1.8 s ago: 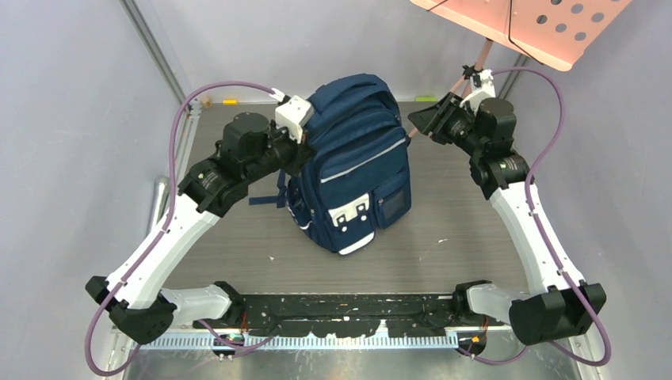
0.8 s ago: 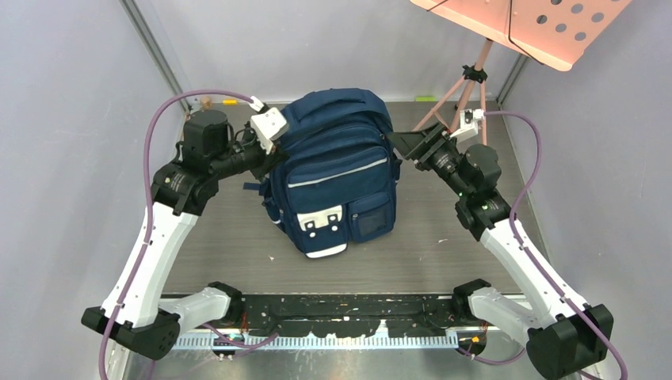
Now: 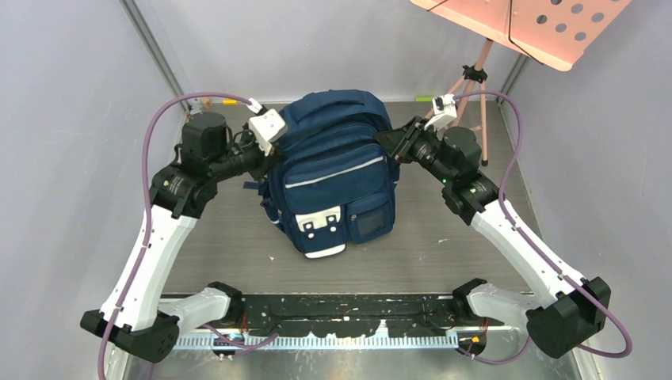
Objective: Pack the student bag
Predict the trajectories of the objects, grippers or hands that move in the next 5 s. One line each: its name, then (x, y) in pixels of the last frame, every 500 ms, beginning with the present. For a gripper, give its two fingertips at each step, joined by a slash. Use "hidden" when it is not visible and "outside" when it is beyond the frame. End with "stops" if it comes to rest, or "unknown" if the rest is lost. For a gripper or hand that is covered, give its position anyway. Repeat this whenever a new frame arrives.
robot's left gripper: (284, 153)/(285, 154) (282, 150)/(283, 151) (279, 141)/(281, 142) (275, 144)/(276, 146) (275, 145)/(276, 146) stops
robot's right gripper: (377, 135)/(380, 136) (373, 138)/(373, 138) (367, 139)/(383, 138) (390, 173)/(409, 168) (385, 193)/(402, 183) (375, 181)/(392, 169) (371, 172)/(384, 162) (374, 167)/(385, 159) (371, 163)/(377, 158) (375, 160)/(375, 160) (378, 158)/(379, 158)

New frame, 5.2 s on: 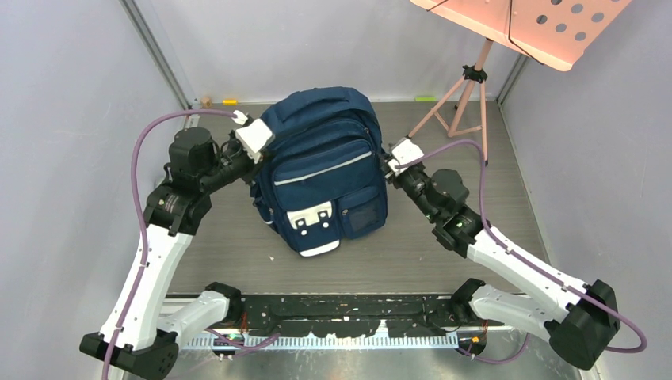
navy blue backpack: (320, 171) (321, 169) (324, 159) (325, 152) (319, 154) (312, 158) (315, 157) (342, 160) (369, 178) stops
robot's left gripper: (272, 151)/(273, 152) (276, 147)/(277, 148) (283, 132)/(284, 133) (284, 120)/(285, 121) (286, 105)/(287, 106) (307, 88)/(312, 94) (255, 105)/(283, 121) (304, 165)/(324, 168) (324, 161)/(344, 169) (341, 165)/(362, 184) (330, 182)/(352, 196)
robot's right gripper: (378, 153)/(388, 145) (376, 137)/(401, 122) (387, 102)/(410, 87) (371, 114)/(384, 100) (365, 108)/(365, 108) (324, 166)/(324, 166) (335, 155)/(335, 155) (381, 169)/(381, 169) (403, 208)/(424, 211) (401, 204)/(425, 207) (379, 212)/(407, 213)

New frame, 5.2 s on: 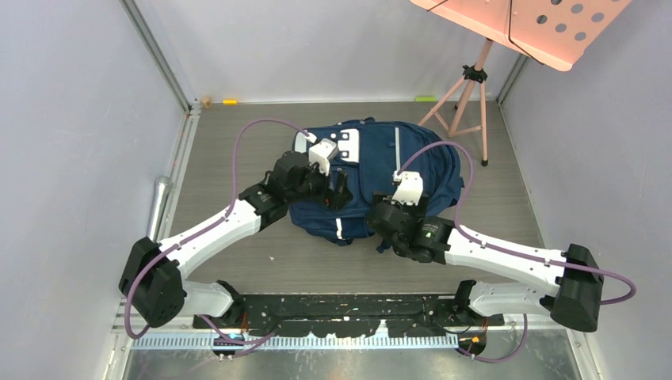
navy blue backpack: (373, 181) (373, 181) (373, 181) (373, 181) (373, 181) (371, 180) (364, 180) (362, 179) (360, 178) (358, 177) (351, 173)
robot's left gripper: (329, 182)/(352, 196) (328, 186)/(350, 199) (325, 187)/(348, 200) (301, 182)/(329, 191) (293, 199)/(313, 200) (301, 197)/(302, 197) (291, 193)/(292, 193) (288, 189)/(289, 188) (287, 187)/(288, 187) (285, 187)/(287, 186) (273, 183)/(274, 183)
robot's right gripper: (378, 210)/(406, 211) (374, 201)/(406, 204) (372, 205)/(403, 208) (371, 212)/(402, 216) (375, 210)/(406, 214) (398, 206)/(428, 212) (408, 203)/(434, 207) (381, 217)/(405, 212) (380, 213)/(399, 206) (383, 207)/(399, 201) (390, 198)/(390, 198)

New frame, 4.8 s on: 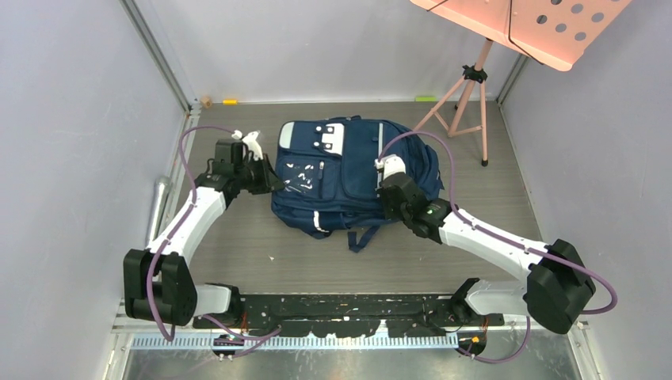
navy blue backpack: (355, 175) (344, 167) (341, 162) (340, 161) (337, 164) (336, 170) (331, 180) (329, 187) (331, 188) (331, 188) (325, 192)
robot's left gripper: (279, 185)/(281, 184) (269, 176)/(271, 176) (249, 146)/(273, 146) (333, 147)/(352, 171) (364, 172)/(372, 188) (363, 185)/(364, 187) (333, 203)/(335, 206) (312, 202)/(326, 218) (345, 179)/(368, 196) (371, 180)/(385, 193) (369, 192)/(370, 193)
robot's right gripper: (388, 201)/(388, 201) (390, 187)/(390, 187) (388, 178)/(388, 178) (381, 182)/(381, 182) (382, 186)/(382, 186) (388, 187)/(388, 187) (387, 185)/(387, 185) (392, 177)/(392, 177) stops

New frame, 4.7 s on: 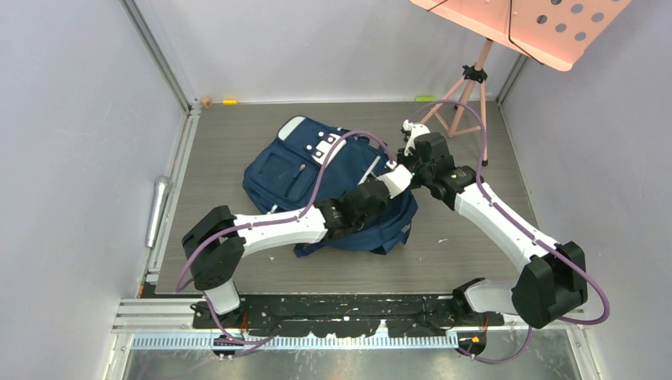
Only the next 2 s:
navy blue backpack: (331, 188) (321, 195) (311, 199) (307, 195) (306, 192)
robot's left gripper: (375, 185)/(376, 186) (360, 200)/(361, 201) (339, 213)/(340, 214) (326, 215)/(332, 222) (309, 194)/(335, 213)
robot's right gripper: (394, 178)/(394, 178) (390, 182)/(390, 182) (370, 183)/(370, 183) (359, 183)/(359, 183) (379, 150)/(407, 145)

